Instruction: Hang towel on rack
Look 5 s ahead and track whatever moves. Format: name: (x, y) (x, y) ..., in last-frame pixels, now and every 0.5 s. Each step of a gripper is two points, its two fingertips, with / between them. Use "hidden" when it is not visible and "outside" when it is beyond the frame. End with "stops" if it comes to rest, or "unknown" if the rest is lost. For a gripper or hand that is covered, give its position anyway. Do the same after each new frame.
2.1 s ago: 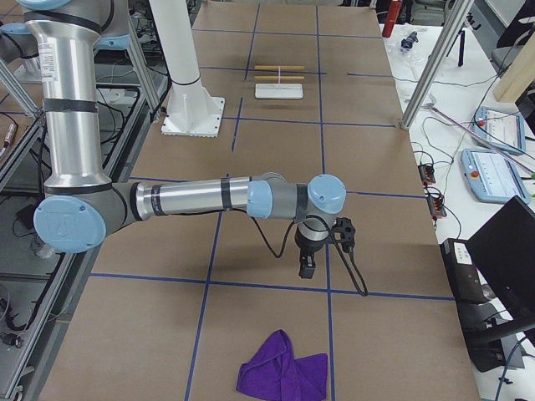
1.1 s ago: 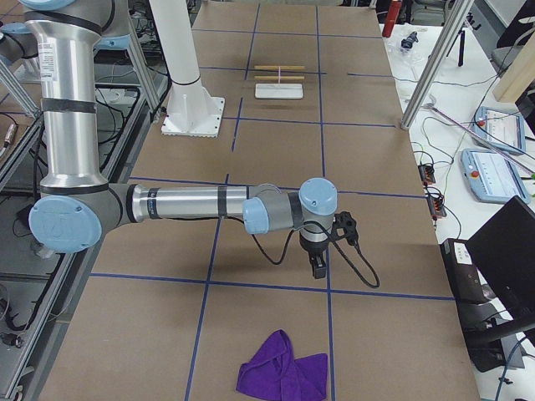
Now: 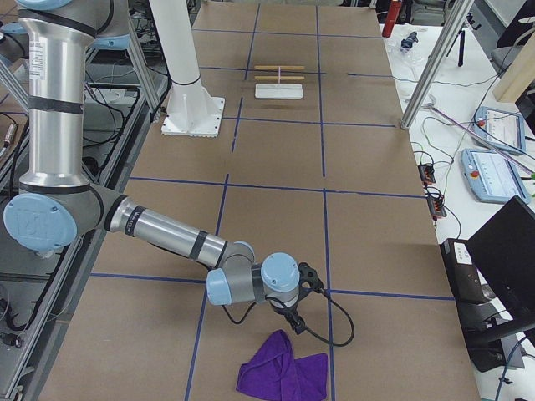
purple towel: (282, 372) (282, 372) (282, 372) (282, 371) (286, 367) (297, 354) (306, 293) (312, 219) (317, 174) (321, 133) (313, 117)
robot's left gripper: outside outside outside outside outside outside outside outside outside/(322, 6) (330, 9)/(324, 13) (318, 33)/(321, 33)
robot's right gripper: (278, 300)/(295, 325) (257, 335)/(274, 359) (241, 357)/(256, 379) (240, 364)/(249, 378) (251, 367)/(251, 367) (276, 347)/(277, 347) (302, 263)/(303, 263) (317, 200)/(318, 200) (329, 143)/(329, 143) (321, 109)/(321, 110) (311, 92)/(311, 93)

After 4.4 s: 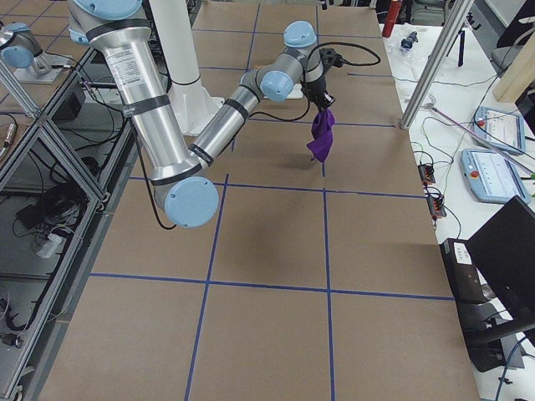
purple towel: (322, 135) (314, 119) (306, 105) (298, 96) (298, 92) (298, 91) (297, 90) (297, 88) (294, 86) (291, 82) (289, 77)
robot's left gripper: (331, 7)/(325, 11) (320, 29)/(322, 30) (313, 53)/(320, 53) (310, 62)/(319, 63) (301, 71)/(310, 72) (300, 73)/(307, 74) (303, 73)/(303, 73) (301, 71)/(302, 71) (295, 65)/(295, 65) (288, 61)/(288, 62) (287, 56)/(287, 56)
robot's right gripper: (323, 112)/(323, 113) (312, 95)/(312, 95) (306, 81)/(306, 81) (300, 73)/(300, 73) (298, 68)/(298, 68) (297, 65)/(298, 66) (296, 66)/(296, 66) (284, 78)/(291, 84) (290, 94)/(301, 109) (304, 129)/(316, 144) (311, 163)/(326, 179)

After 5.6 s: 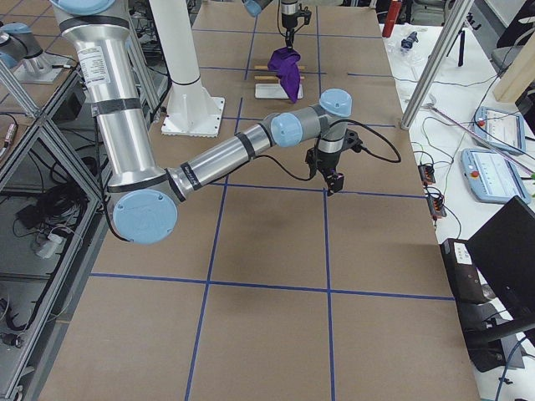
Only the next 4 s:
robot's left gripper: (289, 53)/(289, 53) (294, 48)/(291, 53) (305, 26)/(300, 34) (306, 6)/(301, 13) outside/(293, 1) stops
robot's right gripper: (313, 177)/(329, 194) (312, 194)/(326, 213) (297, 242)/(303, 269) (287, 256)/(288, 285) (287, 258)/(288, 287) (289, 257)/(289, 286) (290, 255)/(291, 284) stops

